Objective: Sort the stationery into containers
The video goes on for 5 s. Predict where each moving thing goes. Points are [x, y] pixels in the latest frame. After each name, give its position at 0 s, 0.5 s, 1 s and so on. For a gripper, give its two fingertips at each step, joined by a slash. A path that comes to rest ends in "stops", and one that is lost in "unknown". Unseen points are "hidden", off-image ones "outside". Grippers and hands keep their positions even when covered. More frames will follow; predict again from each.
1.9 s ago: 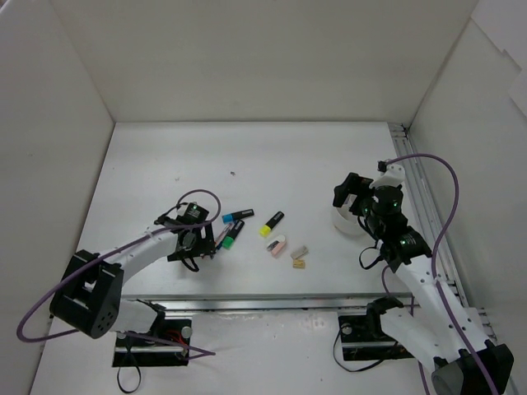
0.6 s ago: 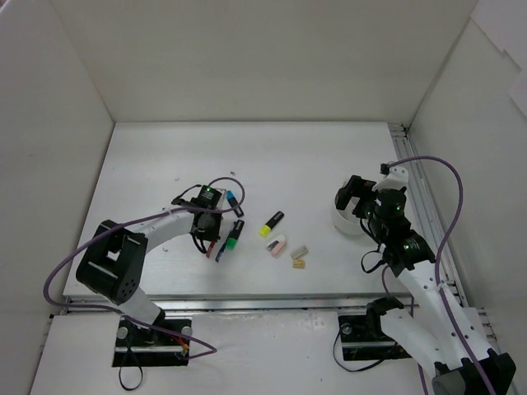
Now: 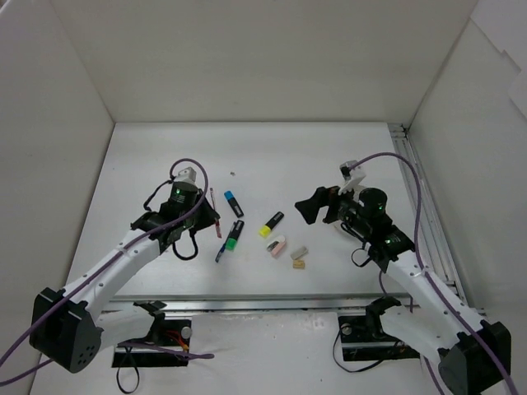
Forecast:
red pen: [216, 212] [233, 201] [239, 199] [240, 201] [251, 199] [261, 196] hidden hidden hidden [346, 215] [342, 212]
robot's left gripper: [217, 217]/[218, 217] [236, 199]/[237, 199] [244, 202]/[244, 201] [244, 205]/[245, 205] [247, 209]/[254, 203] [222, 207]/[248, 198] [189, 207]/[218, 202] [184, 210]/[211, 205] [189, 211]/[215, 210] [200, 228]/[225, 232] [206, 250]/[231, 255]
robot's right gripper: [296, 204]/[318, 197] [249, 229]/[266, 215] [245, 224]/[255, 216] [247, 219]/[248, 219] [260, 220]/[261, 219] [290, 213]/[291, 213] [351, 229]/[353, 229] [359, 234]/[360, 234] [355, 227]/[360, 227] [341, 204]/[372, 206] [335, 199]/[367, 199]

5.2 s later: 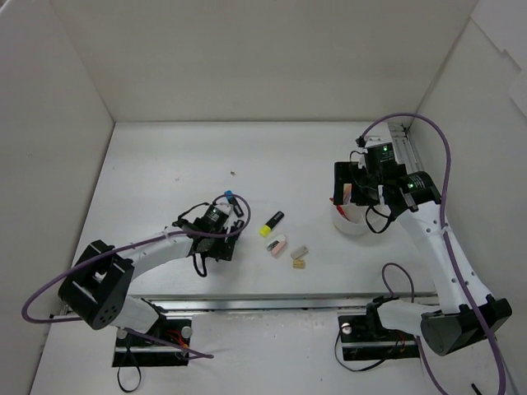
blue pen: [225, 243] [223, 243] [225, 223] [240, 221] [247, 229] [253, 230] [253, 220] [230, 196] [221, 194] stops
robot's left gripper: [209, 252]/[228, 256] [222, 248]/[222, 248] [220, 242]/[221, 242] [234, 233]/[234, 234] [245, 234]/[245, 234] [252, 233]/[253, 234] [250, 228]/[250, 228] [230, 204]/[231, 204] [226, 202]/[226, 202] [225, 201]/[226, 201] [231, 202]/[231, 202]
robot's right gripper: [335, 198]/[366, 197] [339, 196]/[371, 196] [316, 202]/[344, 200] [262, 205]/[281, 197] [249, 212]/[269, 202] [248, 214]/[259, 207] [250, 223]/[266, 212] [250, 225]/[265, 213] [230, 228]/[242, 215] [224, 218]/[234, 209] [225, 215]/[226, 215]

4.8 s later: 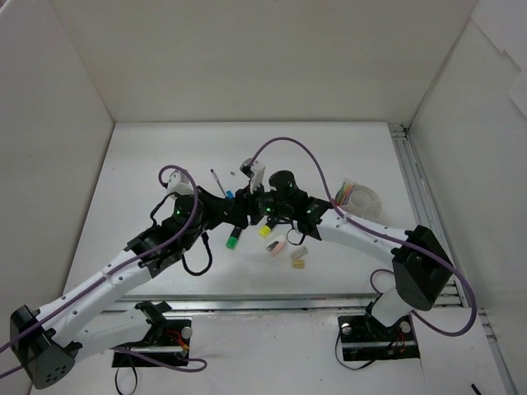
blue pen: [223, 193] [226, 192] [285, 193] [333, 215] hidden hidden [351, 219] stops
robot's left gripper: [230, 203]/[231, 202] [224, 207]/[240, 197] [204, 207]/[228, 196] [189, 207]/[214, 194] [187, 208]/[211, 195] [182, 207]/[205, 194] [181, 207]/[205, 194] [190, 214]/[215, 203] [210, 195]/[235, 185] [217, 209]/[239, 199] [229, 208]/[237, 204]
robot's right gripper: [223, 219]/[229, 213] [232, 214]/[233, 214] [293, 214]/[294, 214] [337, 235]/[338, 236] [356, 233]/[357, 234] [354, 232]/[356, 233] [344, 215]/[362, 227] [346, 192]/[376, 201] [353, 181]/[381, 192] [350, 188]/[377, 200] [347, 191]/[373, 202]

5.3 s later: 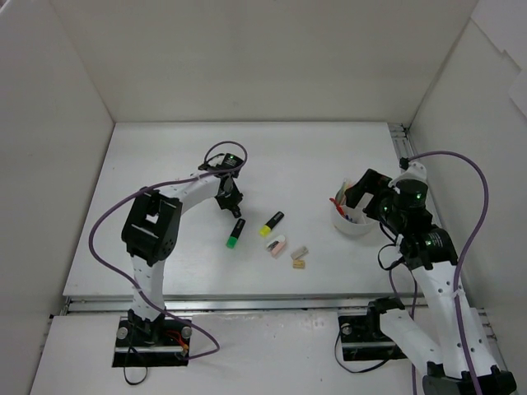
blue-capped highlighter: [232, 205] [248, 202] [277, 210] [287, 215] [291, 216] [354, 197] hidden [378, 211] [376, 212] [376, 212] hidden
green-capped highlighter: [236, 234] [236, 234] [236, 234] [236, 234] [236, 234] [236, 234] [236, 234] [236, 234] [236, 234] [238, 233] [244, 227]
robot's left gripper: [232, 207]/[236, 205] [244, 204]/[248, 204] [280, 213]/[283, 216] [285, 214]/[288, 218] [278, 207]/[289, 219] [238, 204]/[262, 218] [221, 211]/[246, 217] [218, 225]/[242, 230] [217, 236]/[242, 240] [229, 237]/[243, 240] [241, 234]/[246, 234]
robot's right gripper: [347, 191]/[374, 201] [331, 198]/[356, 203] [300, 198]/[319, 203] [285, 206]/[296, 209] [289, 202]/[291, 203] [355, 185]/[358, 186] [389, 193]/[392, 194] [381, 192]/[384, 194] [371, 186]/[393, 199] [370, 183]/[394, 198] [349, 198]/[372, 206]

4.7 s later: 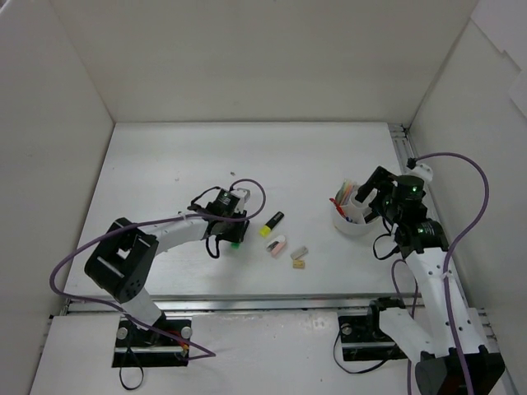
green-capped highlighter: [239, 233] [244, 214] [246, 201] [247, 193] [247, 190] [254, 191] [263, 193] hidden hidden [372, 213] [372, 214]
robot's left gripper: [237, 238]/[240, 239] [242, 219]/[247, 219] [245, 200]/[249, 197] [248, 199]/[251, 196] [250, 200]/[253, 197] [251, 201]/[255, 197] [228, 202]/[255, 192] [217, 197]/[247, 197] [219, 207]/[248, 209] [215, 208]/[243, 209] [222, 210]/[249, 213]
robot's right gripper: [361, 189]/[384, 202] [332, 207]/[355, 208] [275, 218]/[294, 210] [243, 213]/[264, 202] [248, 207]/[253, 204] [250, 208]/[253, 207] [287, 210]/[290, 209] [367, 226]/[371, 226] [372, 226]/[376, 227] [366, 225]/[369, 226] [360, 212]/[379, 221]

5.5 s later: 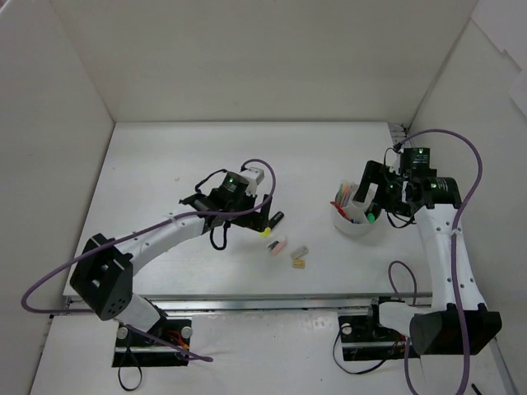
yellow-capped highlighter: [272, 224] [272, 224] [272, 222] [263, 219] [253, 208] [252, 197] [252, 200] [251, 200] [265, 197] [287, 192] hidden
robot's left gripper: [242, 215]/[267, 223] [255, 213]/[278, 226] [262, 216]/[278, 225] [265, 219]/[268, 221] [252, 198]/[256, 198] [250, 195]/[255, 194] [252, 202]/[256, 200] [251, 202]/[255, 200] [250, 203]/[255, 200] [212, 207]/[240, 196] [198, 210]/[227, 203]
robot's right gripper: [355, 199]/[383, 209] [348, 211]/[377, 217] [352, 212]/[382, 217] [357, 213]/[387, 221] [326, 220]/[354, 221] [265, 222]/[287, 212] [249, 215]/[272, 204] [252, 215]/[256, 212] [253, 213]/[256, 211] [320, 193]/[323, 193] [371, 206]/[374, 206]

